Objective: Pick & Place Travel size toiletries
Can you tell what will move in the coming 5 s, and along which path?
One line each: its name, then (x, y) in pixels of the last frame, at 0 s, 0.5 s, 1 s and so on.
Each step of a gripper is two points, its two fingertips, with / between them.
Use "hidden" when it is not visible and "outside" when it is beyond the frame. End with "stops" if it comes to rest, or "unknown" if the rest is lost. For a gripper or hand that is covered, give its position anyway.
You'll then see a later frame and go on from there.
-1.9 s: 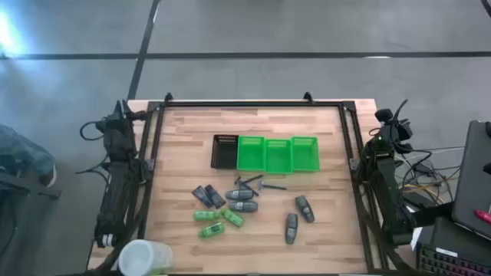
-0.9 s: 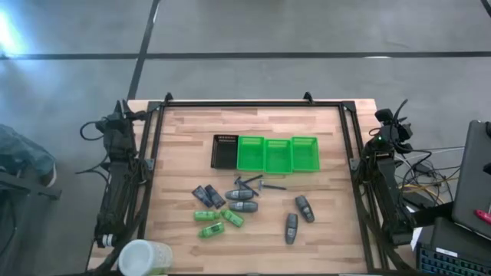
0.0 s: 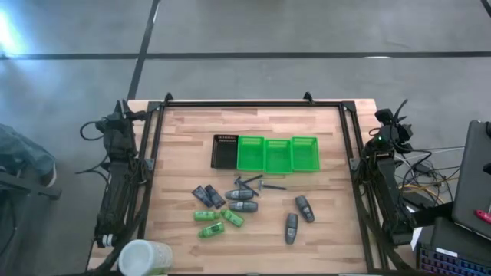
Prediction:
robot's right gripper: (405, 117)/(409, 125) (348, 104)/(351, 105) (334, 117)/(333, 116) (333, 114)/(332, 112) (297, 132)/(297, 132) (287, 155)/(287, 154) (287, 164)/(285, 163) (297, 191)/(304, 188) (294, 206)/(309, 200) (294, 209)/(309, 200) (294, 210)/(307, 203)

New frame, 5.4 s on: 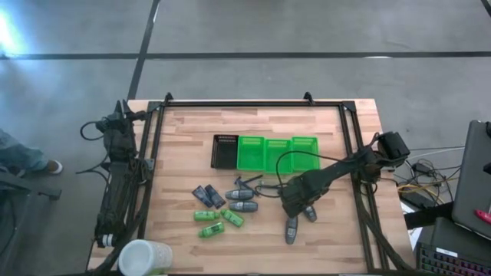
gray roll-on deodorant: (307, 209) (304, 176) (305, 153) (306, 153) (306, 154) (305, 156) (303, 159) hidden hidden hidden (303, 159)
robot's right gripper: (300, 207)/(307, 202) (294, 166)/(302, 166) (299, 145)/(308, 145) (298, 150)/(307, 149) (298, 151)/(307, 150) (300, 153)/(311, 152) (297, 159)/(311, 156) (296, 201)/(311, 200) (283, 218)/(301, 217) (283, 224)/(302, 224) (284, 226)/(299, 225)

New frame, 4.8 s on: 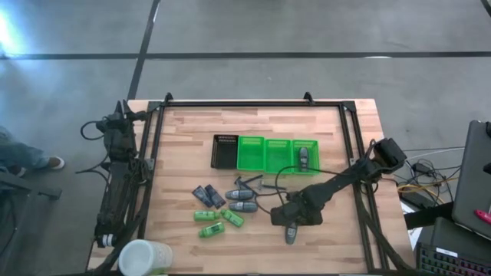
gray roll-on deodorant: (292, 228) (295, 229) (300, 205) (306, 164) (305, 156) (307, 157) (310, 159) stops
robot's left gripper: (120, 101)/(125, 100) (120, 101)/(124, 100) (120, 101)/(125, 100) (120, 101)/(125, 100) (120, 101)/(125, 100) (120, 101)/(125, 100) (119, 101)/(123, 100) (112, 104)/(117, 103) (143, 101)/(144, 99) (153, 87)/(154, 87) (198, 118)/(200, 120)
robot's right gripper: (282, 225)/(298, 226) (289, 228)/(299, 227) (291, 193)/(301, 193) (302, 150)/(311, 149) (294, 153)/(304, 152) (292, 151)/(307, 149) (292, 158)/(305, 152) stops

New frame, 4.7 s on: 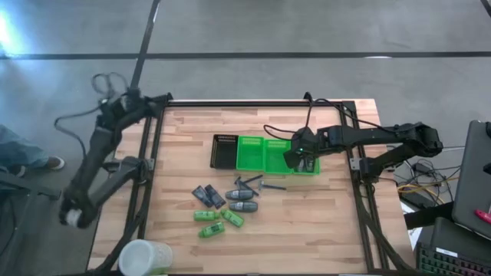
gray roll-on deodorant: (239, 195) (239, 195) (239, 195) (239, 195) (239, 195) (239, 195) (239, 195) (239, 195) (242, 186) (250, 171) (259, 159)
robot's left gripper: (171, 98)/(173, 100) (211, 138)/(214, 142) (226, 147)/(228, 151) (225, 180)/(225, 185) (229, 183)/(228, 196) (234, 188)/(233, 201) (234, 188)/(233, 202) (236, 190)/(236, 200) (237, 183)/(237, 192) (244, 159)/(247, 169) (255, 154)/(258, 164)
robot's right gripper: (290, 158)/(303, 152) (290, 158)/(303, 152) (291, 163)/(302, 154) (291, 167)/(302, 155) (298, 172)/(308, 158) (300, 170)/(310, 156) (295, 169)/(306, 155) (293, 169)/(303, 155) (285, 176)/(294, 163) (266, 162)/(274, 156) (266, 159)/(274, 153)

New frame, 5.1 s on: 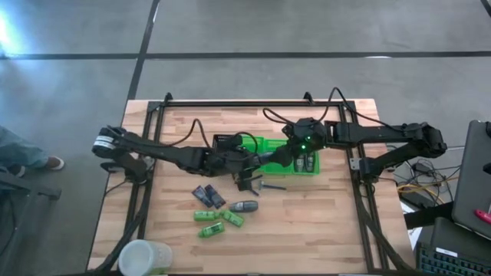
gray roll-on deodorant: (262, 159) (265, 157) (265, 156) (278, 150) (292, 146) (306, 154) (307, 154) (306, 157) stops
robot's left gripper: (257, 154)/(260, 164) (261, 152)/(264, 162) (262, 152)/(265, 162) (262, 150)/(265, 163) (246, 151)/(250, 163) (245, 146)/(249, 158) (242, 145)/(246, 158) (243, 156)/(245, 168) (244, 183)/(242, 196) (248, 199)/(248, 213) (245, 199)/(247, 214)
robot's right gripper: (267, 158)/(275, 153) (266, 159)/(275, 153) (268, 158)/(274, 154) (268, 156)/(273, 153) (298, 145)/(306, 141) (308, 154)/(317, 151) (307, 158)/(317, 154) (307, 159)/(322, 153) (311, 155)/(326, 149) stops

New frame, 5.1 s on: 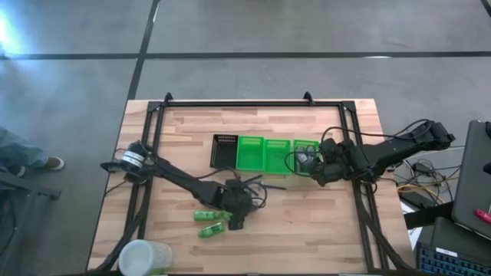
gray roll-on deodorant: (244, 206) (254, 188) (263, 171) (273, 158) (277, 157) (287, 157) (298, 157) (305, 158) (305, 160) stops
robot's left gripper: (245, 200)/(246, 215) (248, 198)/(248, 208) (263, 164)/(265, 175) (276, 148)/(277, 160) (282, 150)/(282, 162) (281, 151)/(281, 163) (269, 147)/(270, 163) (244, 145)/(248, 159) (226, 140)/(234, 153) (221, 147)/(229, 158) (209, 167)/(215, 178)
robot's right gripper: (314, 157)/(325, 150) (315, 158)/(325, 152) (297, 166)/(305, 162) (287, 162)/(294, 159) (282, 161)/(290, 158) (277, 161)/(282, 159) (289, 158)/(295, 156) (308, 154)/(317, 151) (307, 159)/(317, 157) (304, 167)/(317, 163) (304, 169)/(320, 161)

